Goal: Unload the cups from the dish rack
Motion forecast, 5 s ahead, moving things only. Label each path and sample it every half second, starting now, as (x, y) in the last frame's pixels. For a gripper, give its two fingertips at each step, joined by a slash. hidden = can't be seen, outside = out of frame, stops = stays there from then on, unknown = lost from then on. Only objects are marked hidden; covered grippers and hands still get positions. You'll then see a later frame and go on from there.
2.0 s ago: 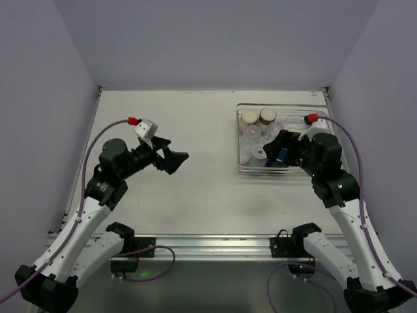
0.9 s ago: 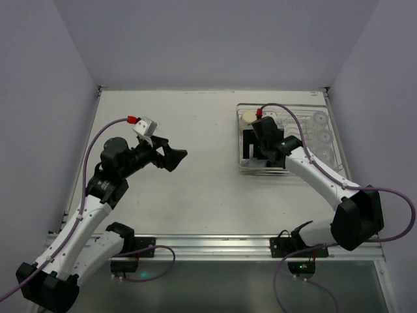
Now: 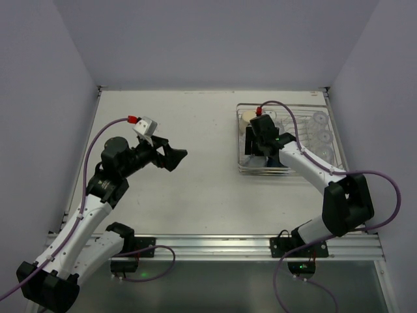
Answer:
pale grey footed mug: (257, 157) (257, 157) (257, 151) (251, 139) (246, 134) (245, 130) (248, 132) (246, 134) (242, 133) (234, 132) (196, 118)
robot's left gripper: (169, 141)/(186, 151) (169, 141)/(186, 151) (180, 146)/(194, 154) (209, 155)/(216, 162) (235, 144)/(242, 153) (237, 139)/(244, 148) (231, 145)/(239, 159) (231, 141)/(242, 156) (243, 143)/(244, 144) (235, 142)/(236, 143) (198, 115)/(199, 115)
robot's right gripper: (249, 149)/(266, 150) (252, 147)/(268, 148) (255, 135)/(272, 138) (256, 126)/(269, 131) (254, 121)/(262, 128) (254, 122)/(260, 130) (257, 120)/(263, 129) (254, 123)/(260, 131) (252, 119)/(254, 128) (247, 124)/(252, 135) (252, 131)/(262, 139)

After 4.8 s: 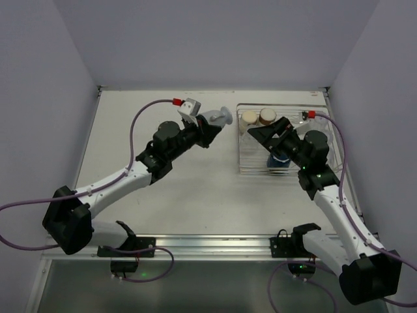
pale grey footed mug: (216, 119) (154, 118) (134, 131) (134, 132) (134, 132) hidden (134, 132) stops
dark blue mug: (279, 157) (279, 157) (279, 157) (279, 157) (279, 157) (279, 157) (279, 157) (277, 158) (276, 152) (264, 147) (243, 145)
robot's left gripper: (219, 126)/(219, 127) (159, 113)/(161, 113) (139, 135)/(140, 135) (136, 135)/(144, 135) (133, 118)/(154, 115) (179, 121)/(196, 130) (175, 142)/(191, 152) (173, 141)/(190, 152) (175, 142)/(192, 152) (196, 147)/(206, 156) (223, 151)/(228, 159)
robot's right gripper: (250, 129)/(259, 139) (248, 141)/(262, 147) (240, 151)/(257, 153) (240, 150)/(258, 152) (249, 144)/(268, 147) (271, 149)/(294, 156) (270, 153)/(293, 158) (268, 153)/(290, 157) (269, 149)/(289, 153) (267, 137)/(286, 143) (244, 140)/(253, 145)

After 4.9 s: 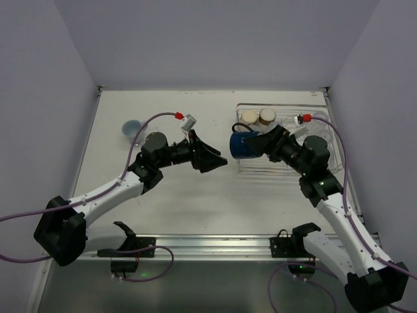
dark blue mug: (246, 144) (231, 147) (207, 138) (183, 129) (169, 129) (163, 131) stops
robot's left gripper: (221, 153)/(227, 161) (233, 156)/(234, 158) (223, 149)/(224, 150) (193, 124)/(195, 124) (180, 126)/(182, 126) (169, 131)/(171, 131) (166, 129)/(176, 130) (169, 96)/(190, 99) (175, 140)/(193, 152) (173, 145)/(191, 157) (177, 148)/(194, 159)
robot's right gripper: (246, 139)/(257, 143) (232, 143)/(238, 148) (229, 143)/(235, 149) (234, 148)/(245, 152) (236, 154)/(250, 156) (236, 155)/(250, 157) (240, 151)/(256, 153) (247, 138)/(264, 141) (246, 133)/(264, 136) (244, 131)/(262, 133) (247, 133)/(262, 134)

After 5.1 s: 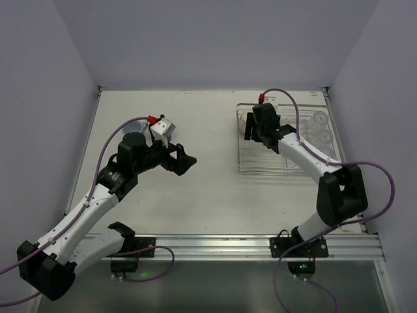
clear glass tumbler: (252, 136) (235, 139) (215, 147) (205, 134) hidden (190, 130) stops
robot's left gripper: (179, 148)/(196, 159) (196, 151)/(207, 160) (209, 150)/(213, 157) (210, 144)/(211, 144) (203, 121)/(205, 121) (197, 135)/(199, 136) (188, 132)/(201, 137) (186, 100)/(208, 108) (178, 152)/(196, 164) (178, 151)/(196, 163) (186, 149)/(202, 159)
robot's right gripper: (250, 133)/(266, 135) (237, 135)/(248, 136) (219, 144)/(223, 147) (215, 144)/(220, 148) (227, 151)/(240, 152) (233, 153)/(249, 154) (236, 153)/(253, 154) (252, 139)/(265, 142) (266, 128)/(285, 134) (268, 127)/(283, 131) (269, 130)/(284, 135)

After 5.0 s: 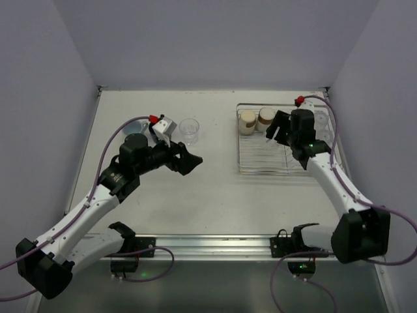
clear glass tumbler: (274, 134) (242, 140) (217, 137) (201, 118) (188, 116) (188, 121) (188, 125) stops
robot's left gripper: (186, 149)/(202, 159) (213, 150)/(219, 156) (221, 153)/(221, 153) (203, 111)/(204, 111) (189, 122)/(190, 122) (191, 124)/(192, 124) (193, 129)/(195, 130) (186, 124)/(202, 131) (176, 104)/(199, 113) (163, 150)/(184, 160) (167, 151)/(187, 162)
robot's right gripper: (269, 130)/(284, 135) (234, 142)/(240, 145) (224, 138)/(227, 142) (228, 146)/(239, 150) (233, 153)/(248, 155) (234, 154)/(249, 156) (234, 154)/(249, 156) (238, 152)/(255, 154) (259, 125)/(278, 131) (260, 109)/(281, 115) (258, 111)/(276, 116)

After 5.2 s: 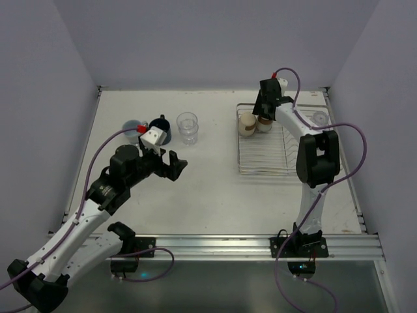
white cup with brown band: (266, 120) (268, 119) (253, 124) (226, 137) (189, 139) (162, 162) (155, 169) stops
robot's left gripper: (166, 151)/(186, 162) (176, 152)/(194, 163) (207, 147)/(215, 156) (217, 151)/(218, 152) (197, 141)/(198, 141) (165, 171)/(166, 171) (159, 171)/(163, 172) (150, 155)/(170, 159) (149, 136)/(173, 143) (159, 146)/(180, 156) (161, 146)/(181, 156)
robot's right gripper: (260, 112)/(274, 116) (270, 113)/(286, 118) (236, 135)/(244, 139) (223, 139)/(225, 142) (219, 148)/(225, 152) (223, 155)/(233, 158) (227, 156)/(241, 158) (238, 141)/(257, 144) (244, 122)/(262, 125) (241, 116)/(259, 120) (244, 120)/(258, 122)

